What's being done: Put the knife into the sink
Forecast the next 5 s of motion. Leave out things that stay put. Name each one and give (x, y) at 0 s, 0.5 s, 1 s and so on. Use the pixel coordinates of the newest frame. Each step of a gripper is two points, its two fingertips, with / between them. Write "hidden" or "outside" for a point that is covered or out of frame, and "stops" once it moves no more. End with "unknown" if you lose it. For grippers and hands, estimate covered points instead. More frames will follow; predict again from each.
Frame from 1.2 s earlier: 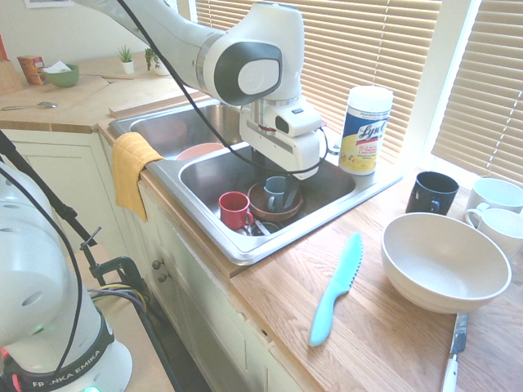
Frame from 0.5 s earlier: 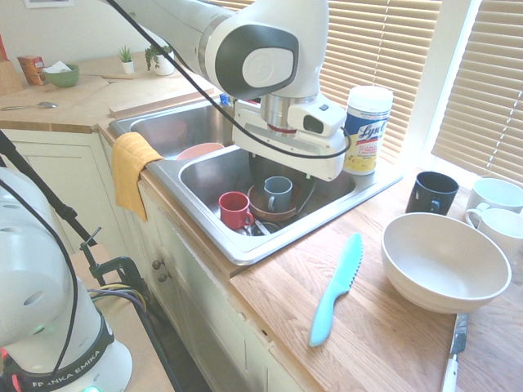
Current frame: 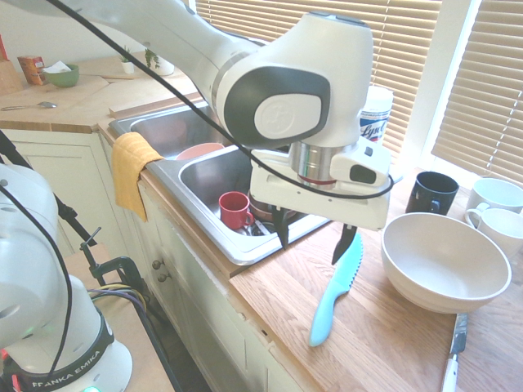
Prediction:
light blue plastic knife: (337, 287) (337, 287) (337, 287) (335, 287) (330, 287) (338, 263) (352, 230) (340, 212) (311, 202) (283, 193) (272, 207)
gripper: (335, 258)/(289, 245) (353, 300)/(308, 284) (357, 301)/(313, 286) (349, 295)/(313, 281) (339, 292)/(322, 285) (344, 283)/(336, 280) (359, 240)/(351, 237) (353, 188)/(346, 186) (308, 161)/(303, 158) (279, 184)/(276, 181) (274, 214)/(271, 211)

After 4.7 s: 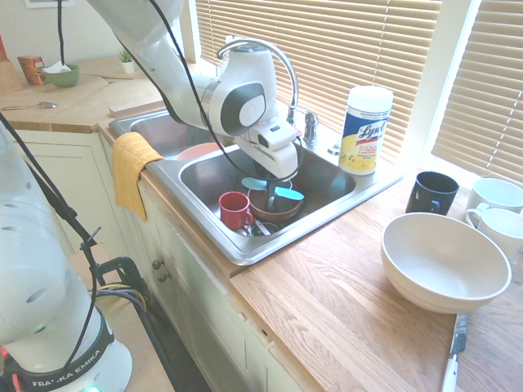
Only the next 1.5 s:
light blue plastic knife: (273, 189) (272, 215) (271, 231) hidden
gripper: (270, 193)/(267, 190) (273, 223)/(271, 220) (268, 236)/(266, 233) (274, 232)/(266, 223)

